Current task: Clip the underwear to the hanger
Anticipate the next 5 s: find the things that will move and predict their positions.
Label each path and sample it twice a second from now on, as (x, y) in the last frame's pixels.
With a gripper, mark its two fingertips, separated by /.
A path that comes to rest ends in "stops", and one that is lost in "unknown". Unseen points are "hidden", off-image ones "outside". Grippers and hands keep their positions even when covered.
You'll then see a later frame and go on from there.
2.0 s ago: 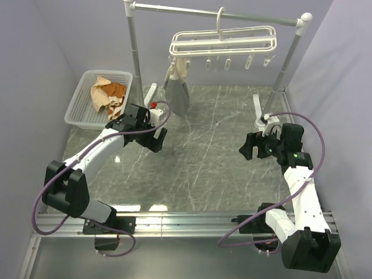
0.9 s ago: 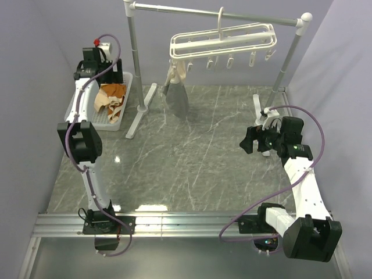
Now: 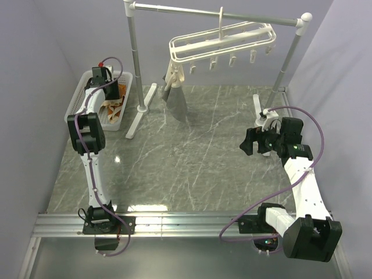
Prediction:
orange underwear with cream waistband: (115, 99) (116, 96) (116, 84) (142, 120) (181, 173) (198, 177) (201, 174) (201, 174) (201, 174) (201, 174) (203, 172)
robot's left gripper: (109, 99)/(118, 98) (114, 95)/(114, 95) (99, 48)/(99, 48) (127, 94)/(127, 94) (183, 165)/(183, 165) (217, 155)/(216, 157) (180, 156)/(178, 166) (168, 175)/(167, 183) (165, 173)/(164, 180) (162, 174)/(162, 182) (176, 185)/(172, 192)
robot's right gripper: (241, 146)/(257, 141) (241, 143)/(257, 139) (241, 132)/(257, 126) (240, 132)/(255, 125) (239, 134)/(254, 125) (242, 139)/(257, 131) (235, 151)/(245, 139) (205, 144)/(209, 132) (193, 158)/(195, 145) (199, 158)/(199, 158) (209, 149)/(209, 149)

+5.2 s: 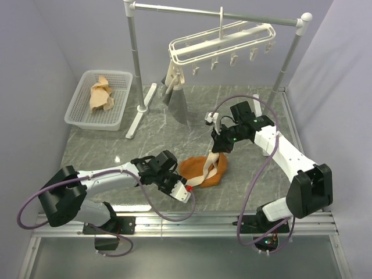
orange underwear with cream waistband: (204, 170) (208, 167) (210, 148) (207, 148) (207, 166) (205, 168) (202, 164) stops
robot's left gripper: (181, 185)/(177, 192) (189, 183)/(186, 186) (187, 154)/(187, 154) (175, 136)/(175, 136) (172, 157)/(172, 157) (176, 145)/(179, 146) (171, 137)/(176, 141) (174, 145)/(179, 146) (163, 144)/(169, 144) (159, 129)/(166, 134) (183, 95)/(194, 106)
robot's right gripper: (212, 151)/(212, 151) (212, 149)/(212, 149) (233, 134)/(233, 134) (241, 126)/(241, 126) (239, 146)/(239, 146) (234, 149)/(241, 151) (224, 148)/(227, 147) (222, 145)/(225, 145) (229, 148)/(233, 150) (229, 128)/(236, 125) (231, 102)/(245, 93)

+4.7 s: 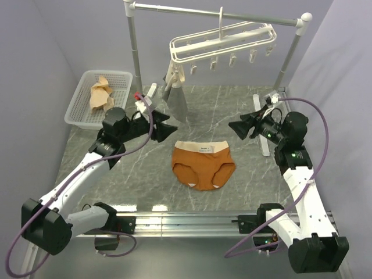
white clip hanger: (223, 43) (223, 43) (223, 43) (223, 43) (223, 41) (218, 42) (214, 43) (215, 42) (216, 42) (216, 42) (213, 42)
grey underwear with cream waistband: (174, 93) (174, 93) (174, 93) (174, 93) (178, 94) (176, 102) (178, 103) (177, 104) stops
robot's left gripper: (169, 117)/(177, 127) (186, 91)/(197, 101) (190, 82)/(204, 92) (191, 66)/(204, 71) (200, 68)/(203, 69) (196, 72)/(198, 74) (196, 74)/(199, 77) (197, 75)/(200, 77) (195, 75)/(200, 80) (193, 79)/(196, 82) (194, 81)/(196, 83)
robot's right gripper: (230, 122)/(240, 116) (232, 98)/(248, 86) (229, 81)/(246, 69) (224, 73)/(240, 62) (219, 72)/(232, 60) (210, 63)/(215, 58) (200, 68)/(204, 63) (196, 73)/(200, 69) (195, 72)/(195, 72) (195, 71)/(195, 71) (195, 75)/(201, 71)

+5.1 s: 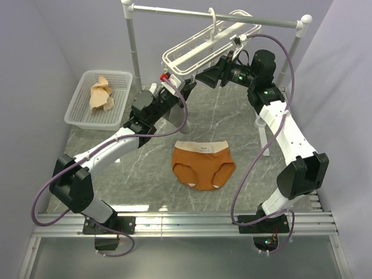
orange underwear with cream waistband: (203, 164) (203, 164) (203, 164) (203, 164) (203, 164) (203, 164) (203, 165) (205, 166) (212, 167) (211, 167) (203, 164)
white clip hanger: (212, 42) (212, 42) (212, 41) (212, 41) (213, 41) (220, 42) stops
grey underwear with cream waistband: (175, 105) (176, 105) (177, 104) (177, 105) (177, 104) (179, 105) (174, 102) (183, 102) (177, 100) stops
robot's left gripper: (194, 81)/(196, 83) (195, 82)/(196, 83) (195, 82)/(196, 83) (195, 83)/(197, 84) (192, 88)/(199, 97) (176, 133)/(183, 141) (171, 153)/(182, 157) (181, 151)/(191, 156) (193, 150)/(194, 151) (194, 149)/(194, 149) (199, 144)/(199, 144)
robot's right gripper: (195, 76)/(203, 72) (196, 79)/(201, 75) (191, 81)/(197, 77) (192, 78)/(198, 75) (196, 74)/(196, 74) (197, 73)/(197, 73) (198, 73)/(198, 73) stops

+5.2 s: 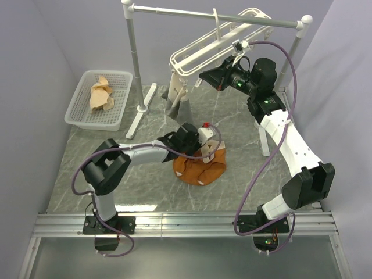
orange underwear with cream waistband: (201, 163) (201, 163) (200, 162) (198, 156) (196, 138) (196, 122) (197, 117) (198, 115) (199, 112) stops
robot's left gripper: (197, 148)/(197, 148) (195, 145)/(201, 154) (200, 152)/(201, 154) (200, 135)/(200, 135) (199, 123)/(199, 123) (199, 103)/(199, 103) (199, 98)/(199, 98) (201, 94)/(201, 94) (203, 92)/(203, 92) stops

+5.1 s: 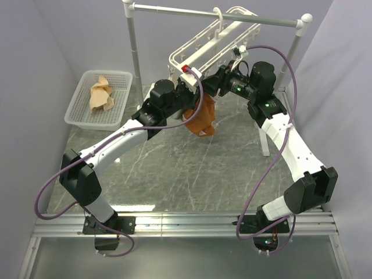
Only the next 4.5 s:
orange underwear with cream waistband: (200, 110) (196, 108) (187, 101) (185, 97) (182, 94) (180, 92) (179, 96) (183, 100) (184, 103) (184, 104)
white clip hanger: (215, 42) (219, 41) (222, 40) (223, 42) (223, 42) (222, 42) stops
grey underwear with cream waistband: (176, 100) (177, 98) (176, 92) (176, 88) (178, 88) (177, 88) (178, 88) (178, 89) (176, 92) (176, 92)
robot's left gripper: (205, 89)/(205, 89) (193, 85)/(200, 91) (169, 82)/(178, 86) (165, 94)/(178, 104) (177, 102)/(195, 112) (182, 92)/(183, 92) (178, 96)/(178, 96) (183, 101)/(183, 101) (185, 103)/(185, 103) (184, 104)/(184, 104)
robot's right gripper: (197, 83)/(204, 79) (208, 83)/(218, 78) (221, 102)/(232, 97) (221, 108)/(228, 106) (216, 105)/(224, 106) (213, 102)/(221, 104) (207, 97)/(212, 99) (202, 95)/(204, 100) (195, 100)/(196, 105) (188, 101)/(188, 106)

